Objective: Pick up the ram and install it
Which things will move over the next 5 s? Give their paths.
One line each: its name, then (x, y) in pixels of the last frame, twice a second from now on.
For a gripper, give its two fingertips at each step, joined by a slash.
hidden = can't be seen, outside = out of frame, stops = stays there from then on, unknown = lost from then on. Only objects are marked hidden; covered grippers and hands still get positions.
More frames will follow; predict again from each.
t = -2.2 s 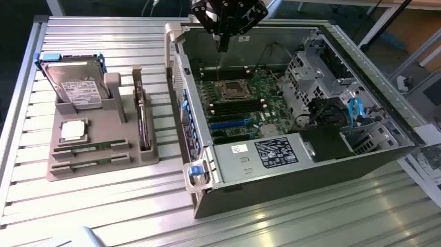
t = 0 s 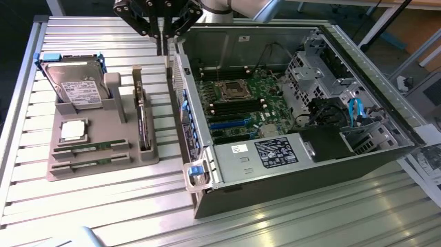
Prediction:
black two-finger gripper: (159, 56)/(165, 56) (141, 56)/(148, 56) (118, 58)/(125, 58) (102, 59)/(108, 58) (90, 60)/(96, 59) (86, 61)/(92, 60) (84, 71)/(91, 71) (83, 84)/(90, 83) (82, 94)/(90, 93) stops

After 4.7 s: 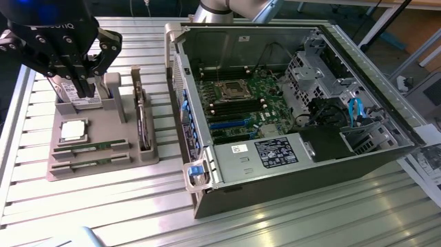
black two-finger gripper: (82, 97)/(90, 97) (82, 97)/(90, 97) (83, 97)/(91, 96) (85, 97)/(93, 96) (86, 97)/(94, 95) (88, 97)/(95, 94) (89, 97)/(96, 93) (90, 97)/(97, 93) stops

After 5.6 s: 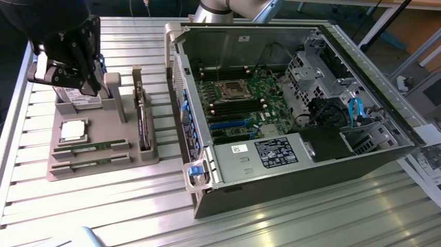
black two-finger gripper: (94, 95)/(98, 90) (94, 96)/(98, 91) (95, 98)/(99, 92) (97, 104)/(100, 97) (97, 107)/(100, 101) (97, 111)/(99, 105) (94, 116)/(96, 110) (92, 123)/(94, 117) (91, 130)/(93, 124) (92, 137)/(94, 131) (92, 144)/(94, 138)

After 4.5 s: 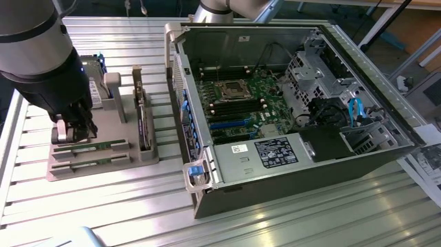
black two-finger gripper: (92, 137)/(94, 131) (92, 144)/(94, 138) (92, 151)/(93, 145) (92, 157)/(93, 151) (93, 161)/(94, 156) (92, 164)/(94, 159) (92, 165)/(94, 160) (92, 165)/(94, 160) (92, 166)/(94, 159) (91, 167)/(93, 157) (91, 169)/(93, 154)

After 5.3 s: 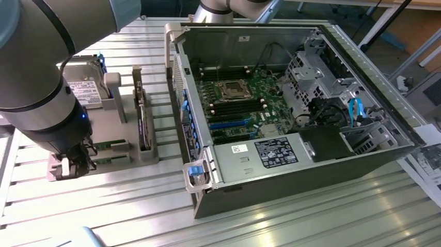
green RAM stick: (90, 163) (90, 163) (90, 163) (90, 163) (90, 163) (90, 163) (89, 162) (87, 160) (87, 158) (86, 156) (84, 154)
black two-finger gripper: (90, 169)/(93, 152) (90, 169)/(93, 153) (90, 169)/(93, 154) (90, 168)/(92, 155) (91, 164)/(92, 161) (91, 163)/(92, 161) (90, 162)/(91, 160) (88, 161)/(89, 158) (87, 159)/(88, 156) (86, 157)/(87, 154) (84, 154)/(85, 151)

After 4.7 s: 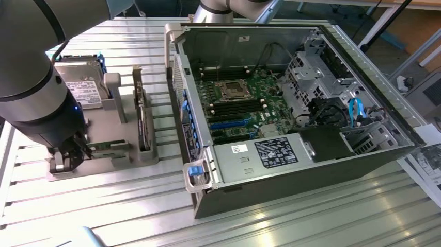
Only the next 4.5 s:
green RAM stick: (85, 156) (83, 152) (80, 148) (78, 145) (73, 139) (67, 132) (63, 126) (59, 120) (56, 115) (54, 112)
black two-finger gripper: (85, 156)/(86, 154) (83, 153)/(83, 150) (80, 149)/(81, 146) (78, 145)/(78, 142) (73, 139)/(74, 136) (68, 132)/(69, 129) (64, 126)/(65, 123) (60, 120)/(60, 116) (56, 116)/(57, 112) (53, 113)/(55, 110)

